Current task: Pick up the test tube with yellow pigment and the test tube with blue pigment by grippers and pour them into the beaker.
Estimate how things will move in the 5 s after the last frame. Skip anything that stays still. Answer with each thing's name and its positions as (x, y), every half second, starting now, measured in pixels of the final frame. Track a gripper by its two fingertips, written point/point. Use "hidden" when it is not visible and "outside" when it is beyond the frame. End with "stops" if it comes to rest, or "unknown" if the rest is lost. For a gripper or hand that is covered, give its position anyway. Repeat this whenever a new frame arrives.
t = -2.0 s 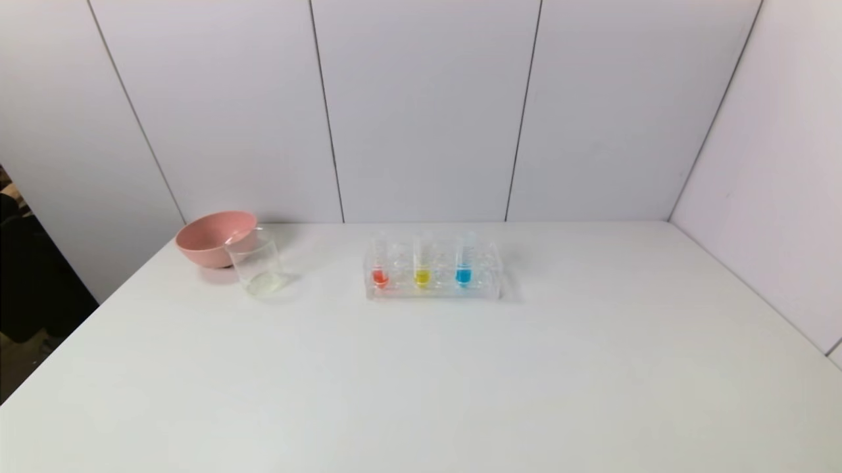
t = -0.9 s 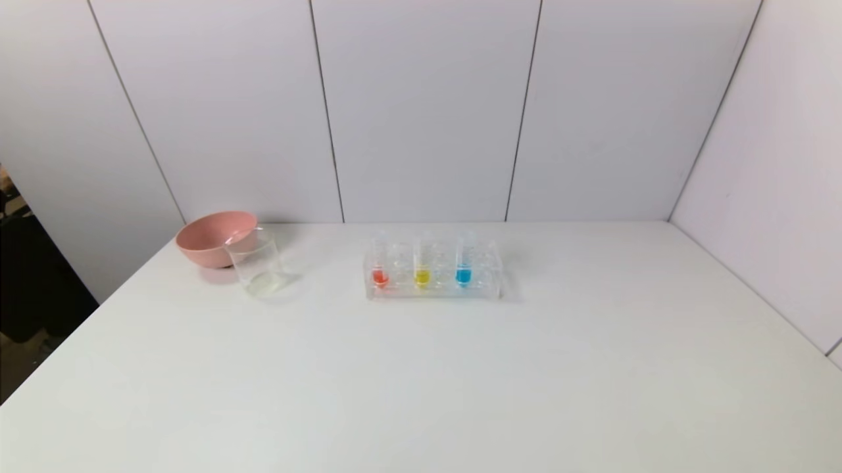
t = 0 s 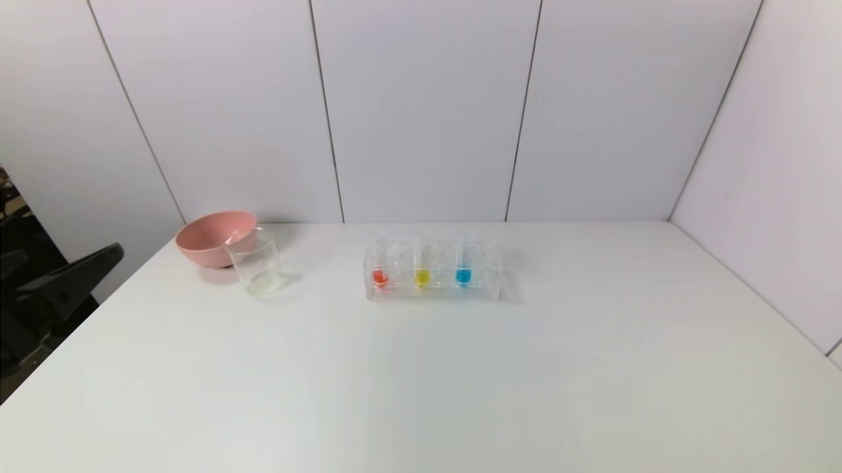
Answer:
robot's left gripper: (21, 254)/(110, 244) (193, 211)/(266, 207) (290, 236)/(358, 233) (351, 258)/(416, 257) (378, 256)/(440, 257) (388, 248)/(446, 248) (388, 244)/(444, 243) (388, 240)/(444, 239) (389, 236)/(443, 234) (389, 241)/(440, 240) (394, 242)/(432, 241)

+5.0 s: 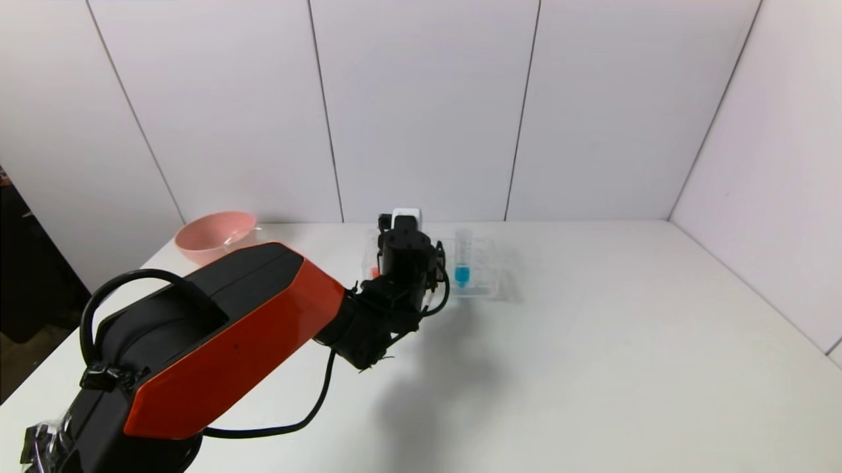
test tube with yellow pigment: hidden hidden hidden hidden hidden hidden hidden (239, 193) (158, 193) (134, 196) (129, 199)
robot's left gripper: (394, 242)/(432, 241) (408, 242)/(422, 241) (407, 239)/(421, 238) (409, 226)/(424, 226) (409, 201)/(426, 201) (401, 183)/(418, 182) (332, 167)/(351, 166) (229, 170)/(248, 167) (140, 171)/(160, 168) (116, 178)/(136, 175) (118, 186)/(137, 185)

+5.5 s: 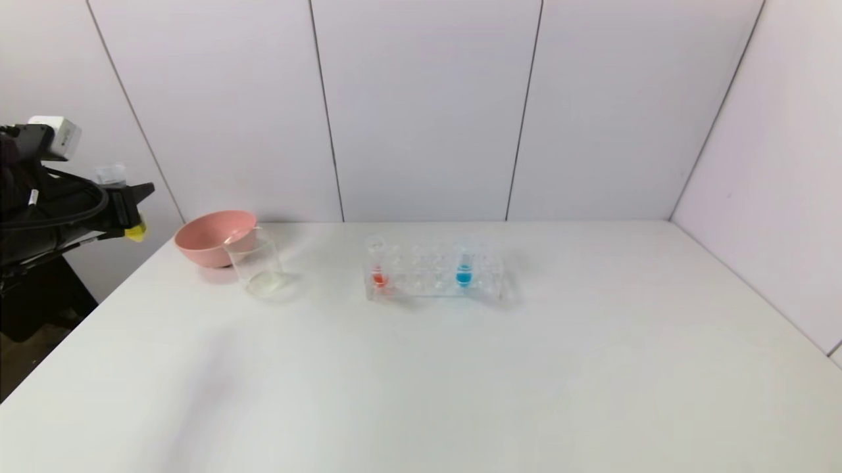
test tube with yellow pigment: (125, 202) (150, 190) (167, 191) (169, 200) (171, 210) (175, 211) (184, 212) (196, 210) (202, 211) (205, 214) (205, 218)
robot's left gripper: (125, 181)/(143, 182) (157, 170)/(171, 175) (182, 171)/(192, 179) (188, 178)/(194, 189) (188, 200)/(191, 214) (196, 204)/(198, 217) (201, 203)/(202, 217) (211, 202)/(210, 217) (216, 202)/(214, 217) stops

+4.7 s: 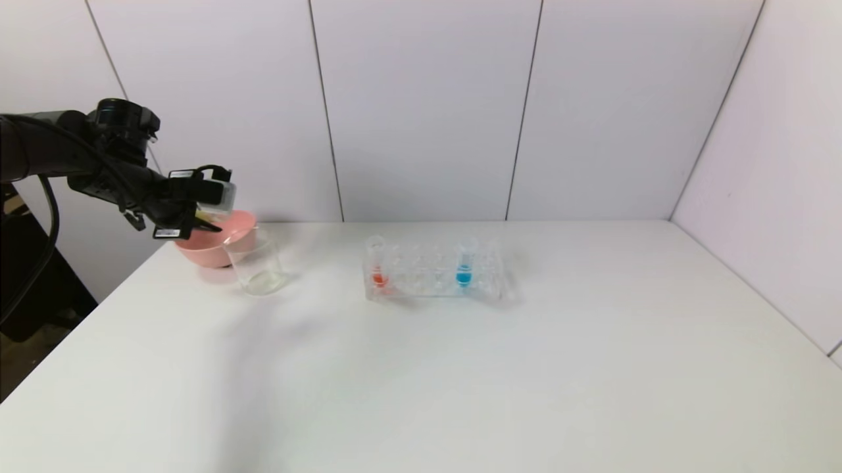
test tube with yellow pigment: (207, 215) (204, 219) (201, 223) (201, 225) (202, 225) (205, 226) (212, 230) (215, 232) stops
robot's left gripper: (217, 206)/(215, 220) (212, 212)/(209, 226) (207, 217)/(204, 231) (207, 218)/(204, 232) (205, 218)/(202, 232) (205, 220)/(202, 234) (207, 223)/(204, 237) stops

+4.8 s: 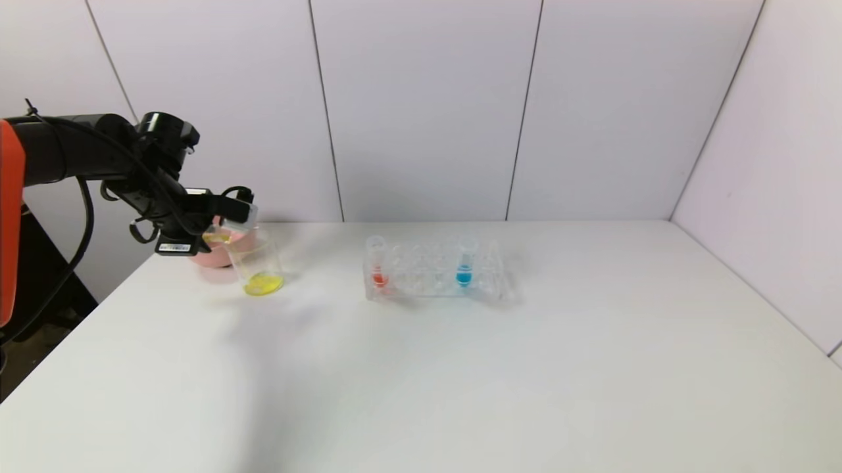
test tube with yellow pigment: (221, 234) (222, 233) (221, 233) (221, 233) (221, 234) (211, 224) (189, 208) (195, 179) (193, 177) (199, 192) (213, 208)
robot's left gripper: (209, 227)/(206, 241) (208, 225)/(205, 239) (207, 224)/(204, 238) (207, 225)/(203, 239) (205, 226)/(201, 240) (197, 213)/(196, 228) (206, 197)/(214, 205) (204, 162)/(215, 164) (203, 161)/(213, 163) (205, 176)/(216, 178) (212, 185)/(222, 187)

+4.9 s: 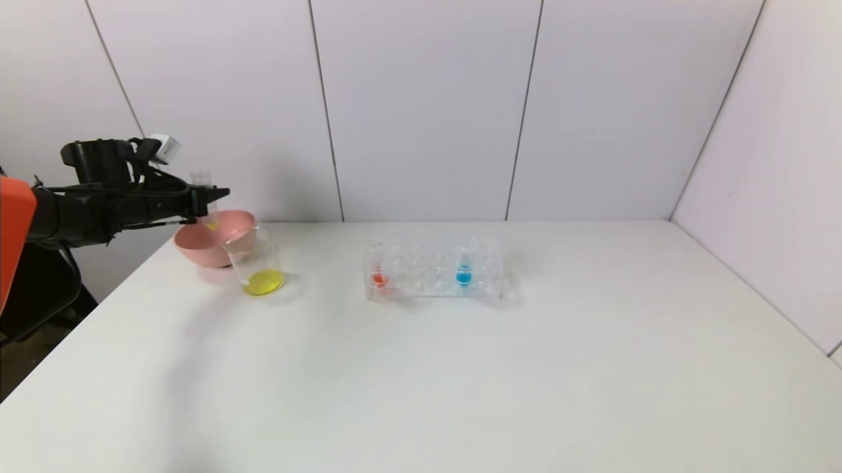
test tube with yellow pigment: (207, 200) (231, 231) (234, 234) (234, 234) (234, 234) (234, 234) (234, 234) (234, 234) (234, 234) (234, 234) hidden
robot's left gripper: (210, 183)/(220, 184) (208, 186)/(227, 189) (201, 186)/(238, 192) (178, 162)/(222, 170) (109, 138)/(175, 147) (37, 223)/(134, 234) outside/(55, 329) outside/(44, 295) (15, 250)/(103, 249) (166, 225)/(237, 234) (294, 218)/(366, 233)

